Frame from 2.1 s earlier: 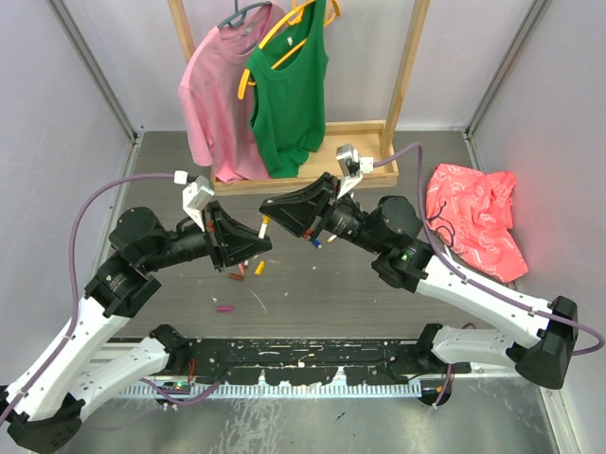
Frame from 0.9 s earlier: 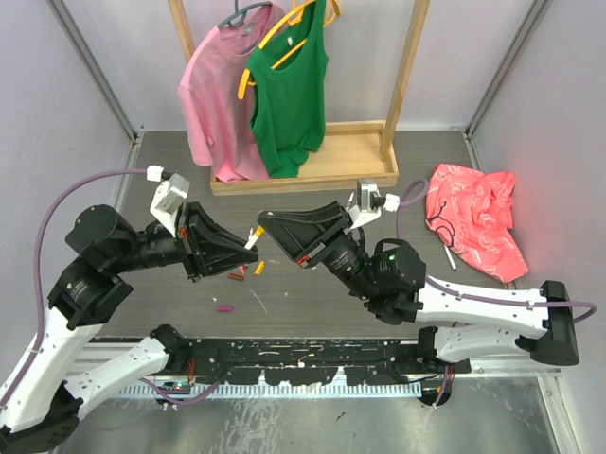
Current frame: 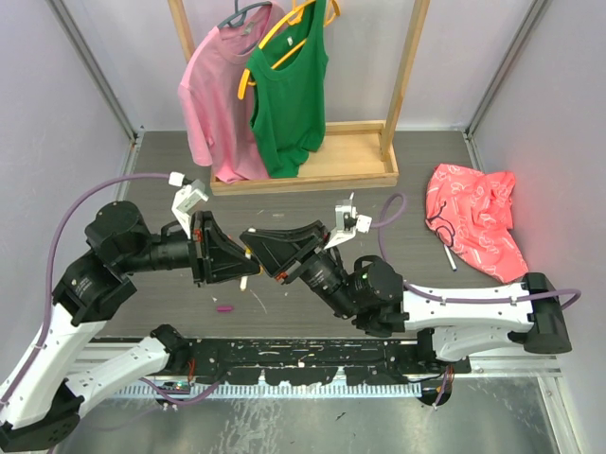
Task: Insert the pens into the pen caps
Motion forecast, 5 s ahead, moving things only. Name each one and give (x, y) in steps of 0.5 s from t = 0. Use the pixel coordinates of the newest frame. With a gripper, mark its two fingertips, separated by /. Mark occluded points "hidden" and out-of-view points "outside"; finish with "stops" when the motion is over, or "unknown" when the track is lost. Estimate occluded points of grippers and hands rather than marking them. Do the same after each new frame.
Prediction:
white pen for the yellow cap: (246, 268) (248, 263) (239, 253) (231, 261) (234, 262) (253, 252) (274, 241) (287, 243) (296, 247) stops
yellow pen cap: (250, 242) (259, 239) (247, 227) (236, 239) (240, 240) (259, 229) (280, 219) (290, 222) hidden hidden hidden
robot's left gripper: (260, 258)/(261, 261) (263, 251)/(263, 254) (255, 241)/(256, 244) (245, 248)/(246, 251) (249, 258)/(249, 262) (263, 232)/(265, 233) (279, 235)/(282, 235) (291, 240)/(294, 240) (297, 242)/(300, 242) stops
robot's right gripper: (236, 243)/(239, 240) (250, 238)/(254, 235) (241, 242)/(249, 234) (255, 282)/(264, 268) (279, 278)/(298, 260) (322, 258)/(346, 257) (336, 266)/(361, 269) (340, 266)/(366, 270) (343, 271)/(368, 275) stops

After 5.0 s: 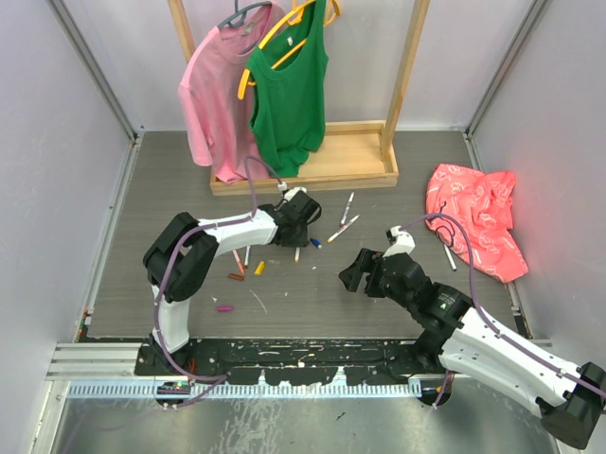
robot's left gripper: (295, 242)/(301, 241) (293, 218)/(303, 218) (253, 230)/(264, 231) (228, 253)/(240, 253) (212, 250)/(227, 253) (194, 255)/(210, 258) (193, 256)/(210, 259) stops
robot's right gripper: (341, 274)/(366, 278) (340, 276)/(365, 279) (343, 273)/(369, 276) (358, 258)/(386, 262) (349, 250)/(377, 253) (322, 247)/(344, 248) (305, 249)/(321, 247) (283, 255)/(299, 253) (300, 242)/(317, 241) (335, 234)/(355, 237) (362, 237)/(385, 243)

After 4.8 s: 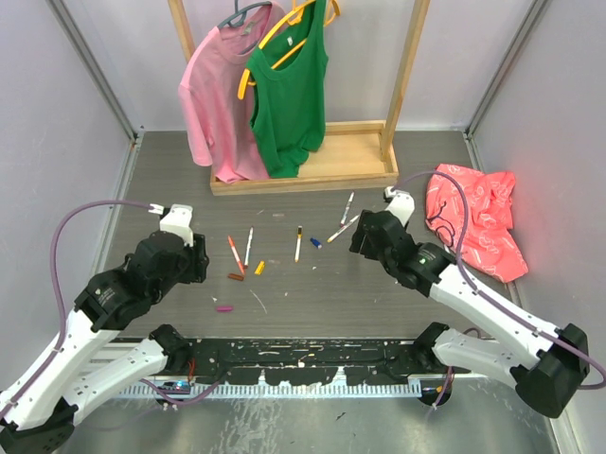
white pen with blue tip: (449, 256) hidden hidden (448, 256) (445, 256) (441, 256) (437, 257) (435, 257) (433, 257) (406, 243) (359, 241)
robot's left gripper: (189, 255)/(208, 258) (192, 257)/(211, 261) (191, 258)/(211, 261) (191, 258)/(212, 261) (191, 258)/(212, 261) (191, 258)/(212, 262) (192, 258)/(213, 262) (192, 259)/(213, 263) (193, 259)/(214, 263) (193, 259)/(214, 263) (212, 247)/(233, 253)
robot's right gripper: (355, 237)/(377, 241) (393, 232)/(414, 245) (430, 225)/(453, 246) (442, 228)/(462, 251) (435, 233)/(453, 257) (432, 237)/(446, 256) (429, 245)/(446, 261) (429, 251)/(443, 260) (434, 254)/(436, 256) (407, 238)/(409, 239) (362, 235)/(364, 236)

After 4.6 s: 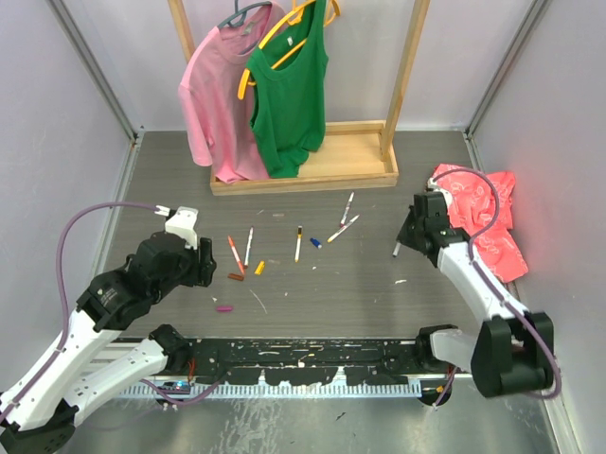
white pen with blue tip: (401, 240) (353, 241) (305, 241) (280, 237) (271, 236) (269, 237) (264, 239) (254, 244) (228, 254) (216, 257) (205, 260)
robot's left gripper: (193, 259)/(215, 263) (215, 246)/(236, 251) (246, 239)/(262, 243) (262, 238)/(275, 243) (269, 239)/(276, 242) (271, 237)/(275, 239) (271, 238)/(273, 239) (260, 246)/(262, 246) (227, 256)/(230, 257) (217, 257)/(219, 257) (206, 261)/(209, 261)
robot's right gripper: (401, 236)/(403, 237) (357, 236)/(359, 236) (307, 231)/(308, 231) (278, 228)/(280, 228) (271, 226)/(272, 225) (269, 228)/(270, 227) (268, 232)/(273, 230) (293, 232)/(303, 229) (316, 239)/(331, 238) (334, 234)/(351, 238) (314, 231)/(332, 233)

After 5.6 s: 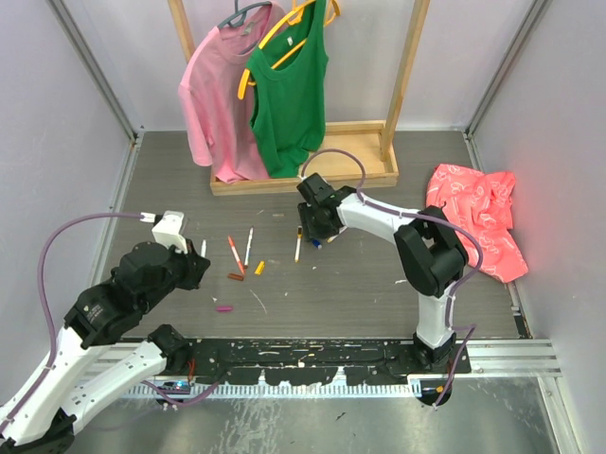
blue pen cap: (315, 243) (316, 243) (317, 243) hidden hidden hidden hidden (301, 305) stops
robot's right gripper: (310, 239)/(323, 236) (314, 244)/(322, 241) (318, 244)/(323, 243) (307, 277)/(309, 273) (302, 298)/(303, 293) (303, 313)/(306, 301) (309, 316)/(315, 300) (310, 305)/(319, 290) (309, 293)/(322, 281) (297, 286)/(314, 282) (300, 294)/(314, 294)

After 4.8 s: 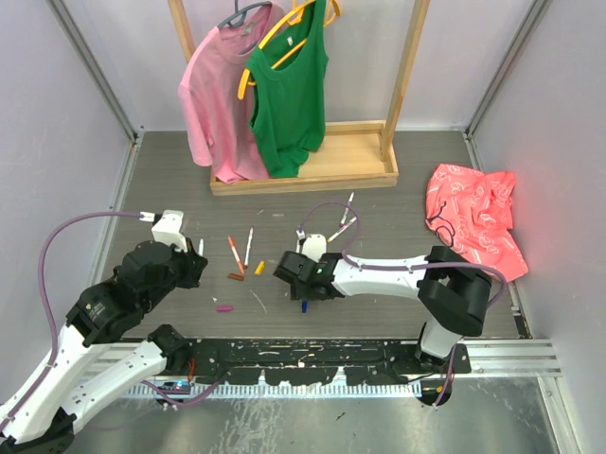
white pen with blue tip: (200, 260) (200, 260) (200, 260) (203, 259) (205, 259) (208, 258) (219, 254) (242, 252) (254, 258) (258, 264) (260, 265)
blue pen cap: (304, 305) (304, 305) (304, 305) hidden hidden hidden (301, 266) (294, 244) (286, 231) (281, 228) (280, 230)
robot's left gripper: (202, 259)/(204, 259) (202, 259)/(205, 259) (202, 259)/(205, 259) (202, 259)/(204, 259) (202, 260)/(205, 260) (211, 260)/(214, 260) (222, 254)/(224, 254) (248, 251)/(249, 252) (264, 259)/(265, 261) (267, 266)/(267, 268) (268, 266)/(269, 268)
robot's right gripper: (299, 292)/(316, 291) (300, 297)/(311, 296) (299, 303)/(309, 302) (301, 304)/(307, 303) (307, 299)/(312, 298) (305, 271)/(310, 269) (300, 268)/(303, 266) (292, 242)/(295, 240) (282, 227)/(284, 225) (281, 223)/(282, 221) (276, 227)/(277, 224)

